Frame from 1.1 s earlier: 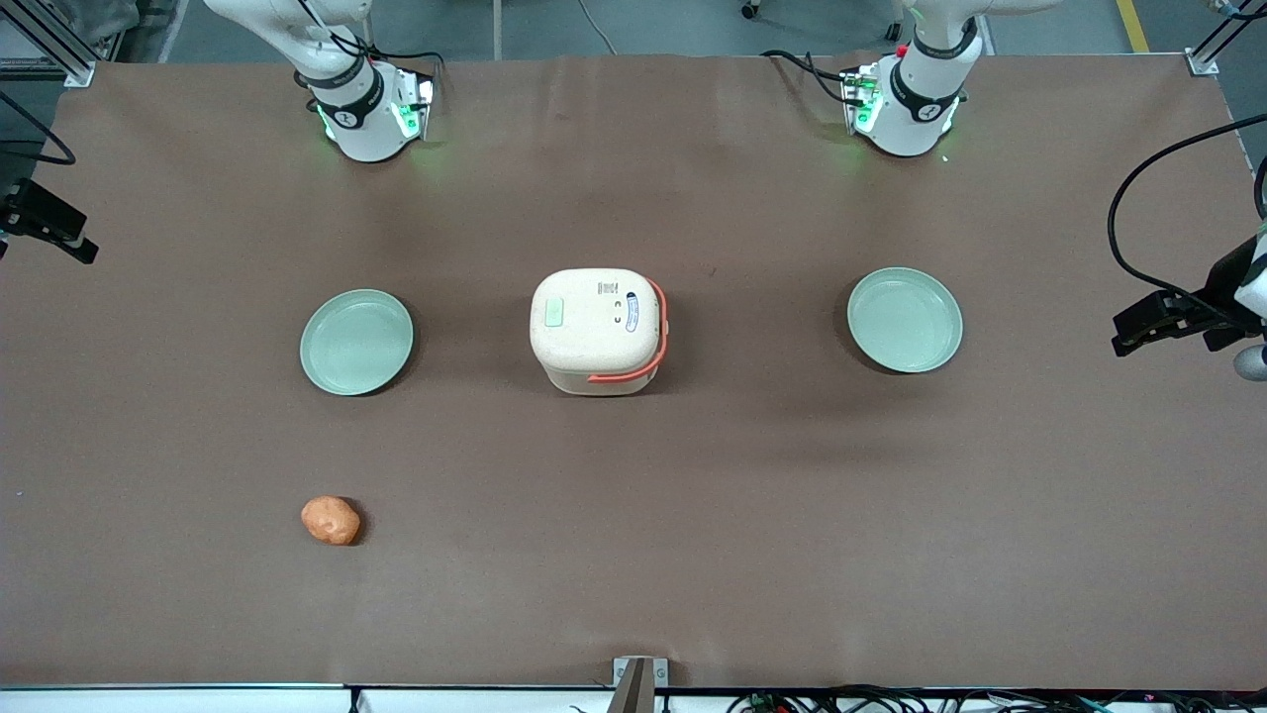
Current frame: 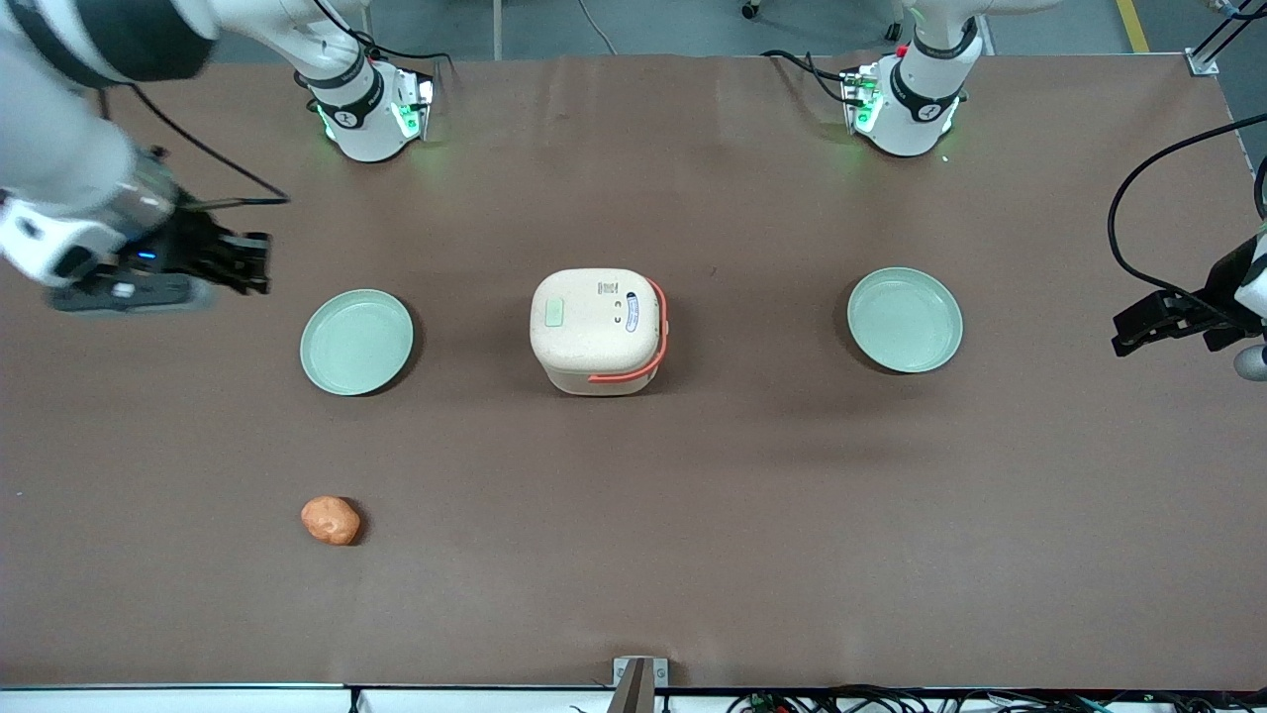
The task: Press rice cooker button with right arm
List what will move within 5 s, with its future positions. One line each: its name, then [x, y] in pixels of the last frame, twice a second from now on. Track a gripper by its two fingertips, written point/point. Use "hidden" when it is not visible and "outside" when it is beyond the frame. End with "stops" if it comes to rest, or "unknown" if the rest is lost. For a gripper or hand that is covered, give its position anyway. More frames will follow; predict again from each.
gripper: [244, 288]/[264, 286] [447, 317]/[448, 316] [526, 321]/[527, 321] [547, 321]/[547, 321] [550, 321]/[550, 320] [551, 320]/[551, 320] [542, 307]/[543, 307] [480, 270]/[488, 270] [286, 300]/[331, 314] [116, 287]/[185, 307] [21, 266]/[102, 272]

